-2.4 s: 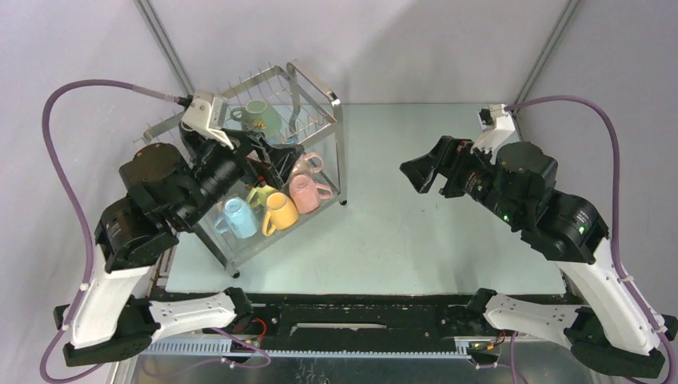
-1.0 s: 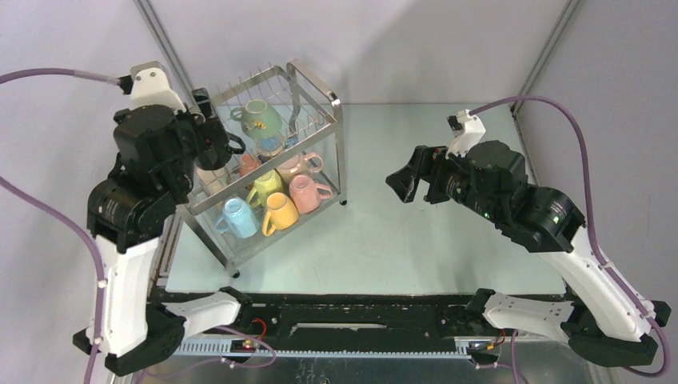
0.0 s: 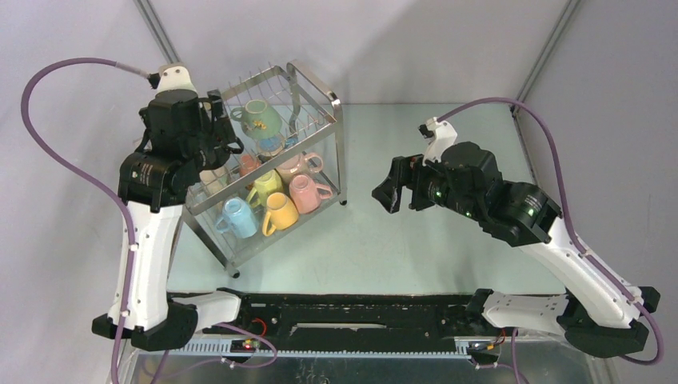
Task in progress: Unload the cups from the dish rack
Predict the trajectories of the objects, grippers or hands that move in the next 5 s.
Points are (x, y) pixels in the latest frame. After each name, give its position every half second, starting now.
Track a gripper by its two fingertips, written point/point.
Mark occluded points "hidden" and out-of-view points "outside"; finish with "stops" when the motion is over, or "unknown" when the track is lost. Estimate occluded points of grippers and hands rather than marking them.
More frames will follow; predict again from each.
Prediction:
black mug: (216, 148) (218, 148) (218, 149) (213, 152) (210, 152) (210, 147) (208, 145) (206, 134) (208, 123) (238, 112) (276, 121)
robot's left gripper: (180, 135)/(220, 124) (186, 133)/(226, 124) (182, 134)/(223, 123) (173, 146)/(213, 130) (181, 151)/(212, 138) (177, 148)/(216, 135) (174, 144)/(211, 132) (176, 129)/(213, 119) (172, 112)/(210, 101) (211, 107)/(243, 95) (256, 112)/(277, 102)
robot's right gripper: (374, 192)/(405, 183) (371, 196)/(402, 187) (368, 199)/(399, 188) (366, 206)/(396, 193) (364, 213)/(393, 198) (361, 215)/(390, 200) (359, 219)/(388, 204) (358, 218)/(387, 204) (346, 204)/(375, 192) (338, 183)/(363, 175) (338, 164)/(355, 159)

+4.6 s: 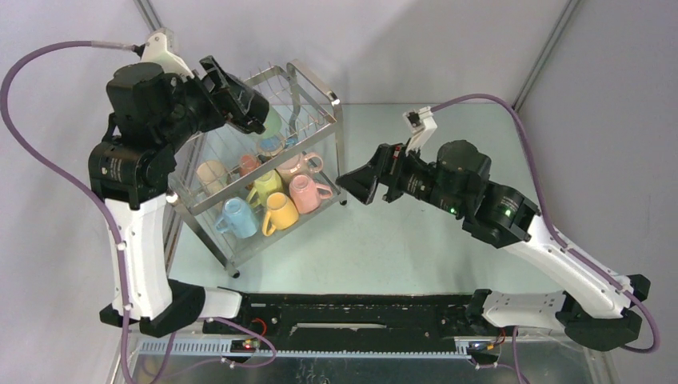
black mug: (245, 110) (284, 124) (321, 133) (328, 132) (331, 132) (335, 133) (342, 133) (352, 138) (378, 153) (415, 167) (438, 163)
robot's left gripper: (219, 104)/(250, 91) (269, 117)/(288, 108) (314, 131)/(327, 123) (322, 130)/(333, 119) (322, 131)/(332, 120) (324, 131)/(333, 120) (338, 136)/(346, 124) (341, 137)/(348, 123) (333, 132)/(346, 125) (332, 160)/(348, 167) (324, 192)/(344, 209)
robot's right gripper: (339, 178)/(363, 170) (337, 161)/(353, 157) (331, 155)/(341, 152) (335, 152)/(343, 150) (351, 150)/(360, 148) (347, 143)/(354, 141) (344, 140)/(345, 139) (347, 139)/(347, 139) (377, 151)/(377, 151) (414, 185)/(414, 185) (430, 157)/(430, 157)

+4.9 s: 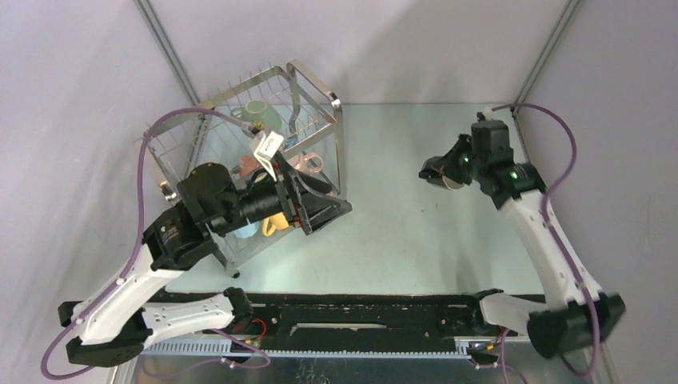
black mug: (443, 172) (423, 139) (413, 160) (410, 159) stops
robot's left gripper: (332, 187)/(351, 204) (287, 188)/(312, 200) (275, 184)/(304, 192) (274, 184)/(304, 192) (273, 183)/(303, 193) (266, 169)/(299, 178) (235, 117)/(277, 115) (236, 92)/(278, 86) (236, 107)/(275, 100) (236, 110)/(272, 99) (243, 109)/(277, 97)
robot's right gripper: (435, 167)/(435, 167) (415, 134)/(415, 134) (407, 155)/(407, 155) (401, 154)/(406, 155) (391, 149)/(401, 151) (391, 137)/(413, 142) (402, 150)/(430, 158) (402, 157)/(430, 163) (393, 166)/(421, 169) (387, 173)/(416, 174) (386, 174)/(415, 174)

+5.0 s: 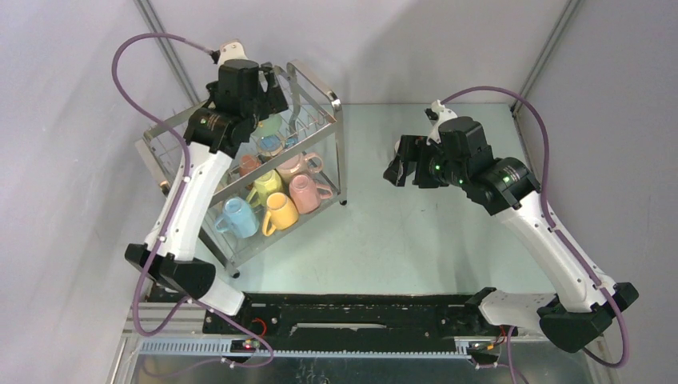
green mug: (260, 120) (260, 120) (260, 120) (260, 120) (260, 117) (260, 110) (268, 103) (276, 115) (265, 121) stops
robot's left gripper: (243, 109)/(277, 97) (247, 110)/(277, 102) (242, 110)/(277, 103) (237, 109)/(273, 103) (243, 111)/(274, 107) (240, 97)/(273, 92) (249, 90)/(281, 84) (266, 84)/(270, 83) (250, 94)/(277, 89) (229, 99)/(258, 94) (236, 115)/(256, 112)
robot's right gripper: (386, 174)/(415, 174) (385, 176)/(414, 176) (385, 176)/(414, 176) (383, 177)/(412, 177) (383, 179)/(412, 179) (382, 179)/(410, 179) (364, 157)/(389, 159) (340, 142)/(362, 144) (340, 146)/(362, 147) (341, 148)/(364, 149) (346, 151)/(369, 151)

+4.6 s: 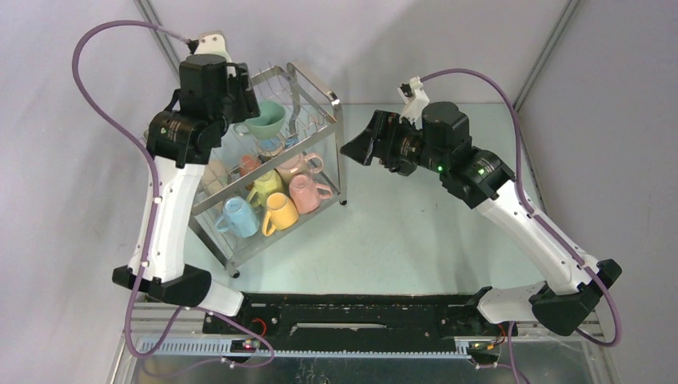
green mug: (264, 120) (262, 119) (261, 118) (264, 109) (266, 94) (305, 114) (349, 142) (369, 151) (381, 153) (393, 154) (428, 144)
robot's left gripper: (227, 104)/(252, 100) (240, 117)/(257, 115) (248, 118)/(250, 117) (247, 102)/(247, 102) (245, 83)/(246, 82) (294, 103)/(295, 103) (343, 133)/(343, 133) (361, 142)/(361, 142) (363, 147)/(363, 147) (347, 139)/(384, 157) (307, 134)/(344, 152)
robot's right gripper: (342, 149)/(365, 150) (347, 152)/(370, 152) (348, 153)/(371, 152) (349, 146)/(372, 145) (348, 136)/(372, 135) (370, 141)/(395, 139) (372, 148)/(399, 146) (377, 155)/(393, 154) (391, 159)/(391, 159) (401, 158)/(401, 158) (455, 150)/(455, 150)

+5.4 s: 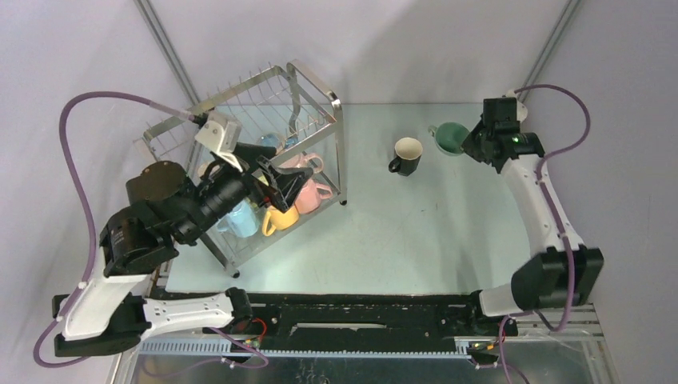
green mug: (451, 139) (439, 141) (438, 142) (437, 147) stops
robot's left gripper: (281, 149)/(315, 169) (289, 171)/(320, 194) (293, 176)/(322, 200) (295, 182)/(324, 206) (295, 190)/(323, 212) (294, 191)/(323, 212) (292, 192)/(320, 214) (292, 198)/(322, 216) (298, 218)/(331, 226) (285, 218)/(318, 215) (261, 217)/(292, 208)
robot's right gripper: (466, 149)/(466, 149) (455, 151)/(455, 151) (453, 153)/(453, 153) (449, 155)/(449, 155) (446, 158)/(449, 160) (436, 154)/(450, 165) (443, 143)/(462, 160) (435, 177)/(458, 194) (431, 207)/(453, 222) (425, 216)/(446, 230) (422, 217)/(442, 231)

